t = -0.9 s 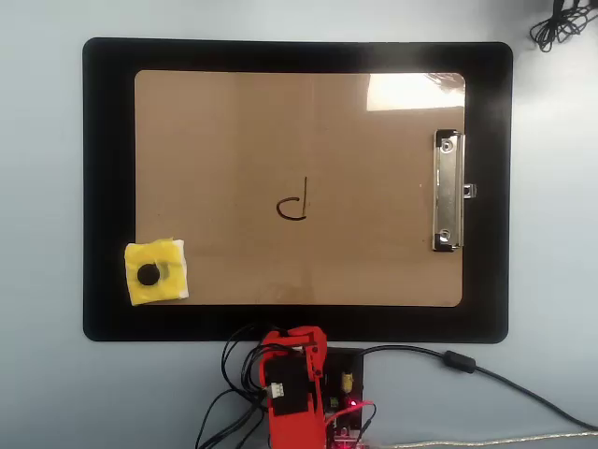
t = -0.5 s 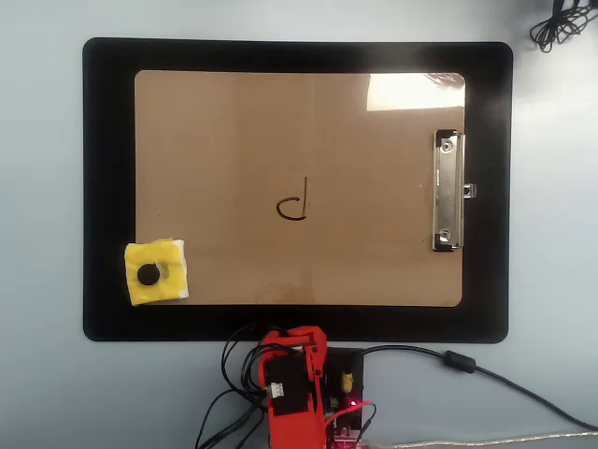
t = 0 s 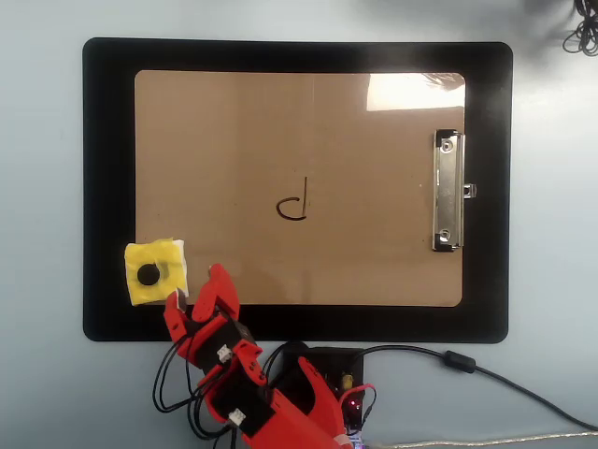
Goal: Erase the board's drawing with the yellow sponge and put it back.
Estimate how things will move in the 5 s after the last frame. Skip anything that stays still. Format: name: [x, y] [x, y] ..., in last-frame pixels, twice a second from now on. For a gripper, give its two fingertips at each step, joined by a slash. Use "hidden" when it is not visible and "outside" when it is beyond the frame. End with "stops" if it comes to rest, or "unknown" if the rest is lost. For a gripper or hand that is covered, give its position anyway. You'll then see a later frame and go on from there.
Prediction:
yellow sponge with black knob: [156, 271] [156, 271] [156, 271] [188, 265] [242, 255] [296, 244] [307, 215] [303, 233] [305, 214] [291, 242] [286, 229]
red robot gripper: [178, 290]/[215, 266] [151, 289]/[183, 260] [133, 282]/[162, 252] [165, 266]/[191, 243] [226, 247]/[249, 235] [286, 227]/[307, 227] [301, 191]/[319, 193] [300, 208]/[315, 210] [296, 187]/[311, 187] [281, 221]/[296, 220] [275, 206]/[290, 205]

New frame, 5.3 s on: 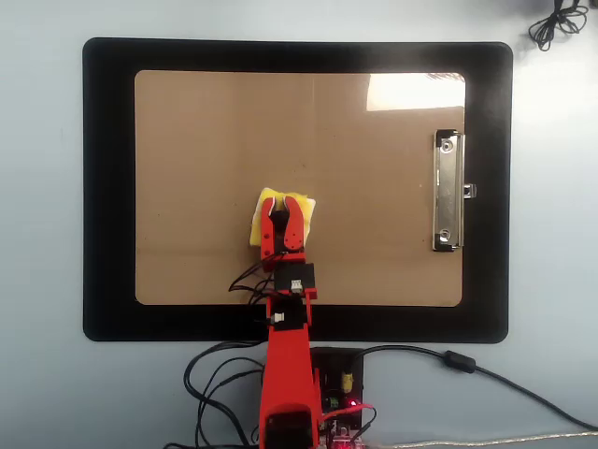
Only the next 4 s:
yellow sponge with black knob: [283, 221] [291, 238] [236, 244] [184, 254] [152, 272] [160, 269] stops
red robot gripper: [272, 197]/[287, 196] [283, 216]/[298, 216] [222, 225]/[237, 220] [165, 239]/[178, 229] [125, 261]/[142, 246] [147, 268]/[179, 245] [268, 296]/[306, 289] [301, 333]/[329, 332] [301, 334]/[330, 333]

